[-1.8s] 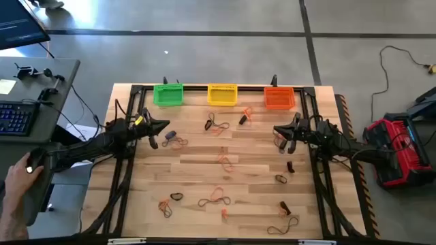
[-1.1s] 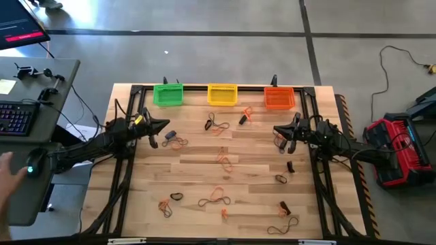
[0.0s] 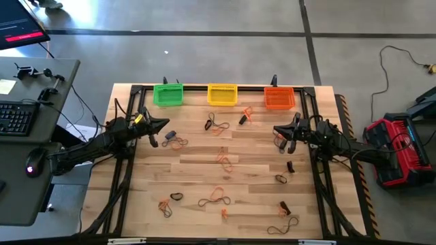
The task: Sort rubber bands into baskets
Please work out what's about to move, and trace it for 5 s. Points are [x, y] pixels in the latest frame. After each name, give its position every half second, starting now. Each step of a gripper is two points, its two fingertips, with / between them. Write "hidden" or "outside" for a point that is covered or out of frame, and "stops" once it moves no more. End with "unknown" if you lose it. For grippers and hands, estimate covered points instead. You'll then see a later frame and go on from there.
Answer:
robot's right gripper: [274, 128]/[274, 128] [274, 126]/[274, 126] [276, 125]/[276, 125] [274, 131]/[274, 131] [267, 134]/[267, 134] [262, 137]/[262, 137] [268, 154]/[268, 154] [277, 187]/[279, 184] [284, 208]/[288, 204] [289, 212]/[293, 208] [287, 209]/[290, 204]

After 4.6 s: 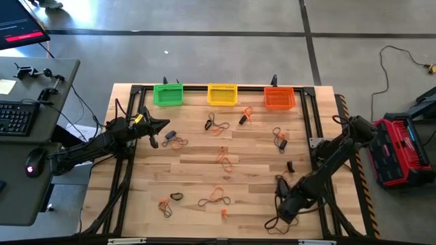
robot's right gripper: [291, 210]/[294, 206] [285, 211]/[288, 206] [282, 211]/[285, 206] [281, 211]/[284, 207] [284, 214]/[287, 210] [285, 217]/[288, 212] [286, 214]/[287, 214] [278, 195]/[278, 195] [247, 156]/[247, 156] [236, 133]/[236, 133] [235, 130]/[235, 130]

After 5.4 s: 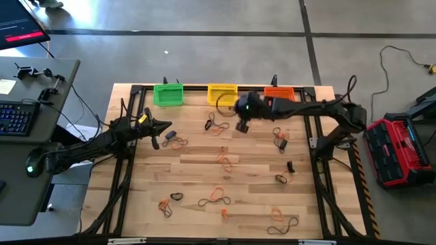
robot's right gripper: [237, 111]/[237, 111] [228, 97]/[228, 97] [229, 96]/[229, 96] [232, 97]/[232, 97] [230, 96]/[230, 96] [228, 97]/[228, 97] [228, 98]/[229, 97] [229, 99]/[230, 96] [229, 98]/[230, 95] [217, 93]/[217, 93] [206, 95]/[206, 95]

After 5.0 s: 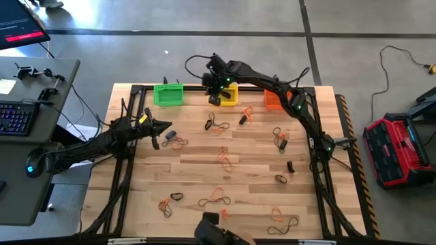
robot's left gripper: [172, 123]/[172, 123] [172, 123]/[172, 123] [172, 123]/[172, 123] [172, 123]/[172, 123] [172, 124]/[172, 124] [172, 124]/[172, 124] [174, 128]/[174, 128] [177, 138]/[177, 138] [177, 144]/[177, 147] stops
robot's right gripper: [206, 95]/[206, 95] [202, 99]/[202, 99] [194, 104]/[194, 104] [188, 109]/[188, 109] [189, 118]/[189, 118] [208, 121]/[208, 121] [223, 127]/[223, 127] stops

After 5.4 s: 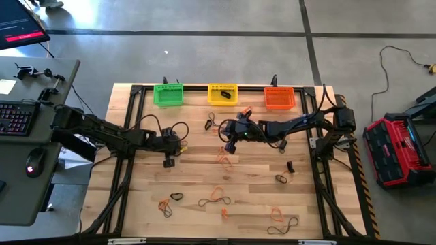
orange rubber band: hidden hidden hidden [206, 148] [211, 147] [212, 148] [212, 149] [213, 148] [213, 148] [214, 149] [216, 151]
robot's left gripper: [179, 151]/[179, 151] [184, 156]/[184, 156] [197, 153]/[197, 153] [206, 150]/[206, 150] [212, 150]/[212, 150] [211, 150]/[211, 150] [211, 148]/[211, 148] [211, 148]/[211, 148] stops
robot's right gripper: [221, 132]/[221, 132] [219, 137]/[219, 135] [214, 145]/[215, 138] [212, 149]/[212, 141] [213, 146]/[213, 143] [214, 145]/[214, 143] [214, 150]/[215, 143] [218, 149]/[219, 141] [216, 151]/[216, 143] [214, 148]/[214, 147] [215, 147]/[215, 147]

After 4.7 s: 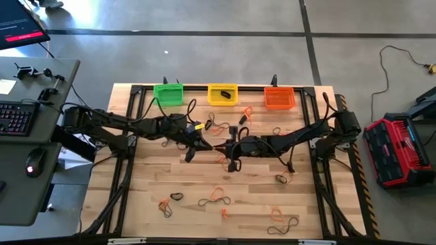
orange rubber band: [214, 149] [217, 152] hidden hidden hidden hidden hidden hidden hidden [279, 100] [279, 100]
robot's left gripper: [212, 148]/[212, 149] [213, 140]/[213, 144] [209, 140]/[209, 143] [204, 140]/[204, 143] stops
robot's right gripper: [214, 148]/[214, 147] [215, 147]/[215, 147] [226, 129]/[226, 129] [258, 98]/[258, 98] [277, 89]/[277, 89] [278, 94]/[278, 94] [278, 99]/[278, 99] [278, 101]/[279, 101] [274, 93]/[278, 92] [263, 89]/[263, 89] [258, 120]/[258, 120]

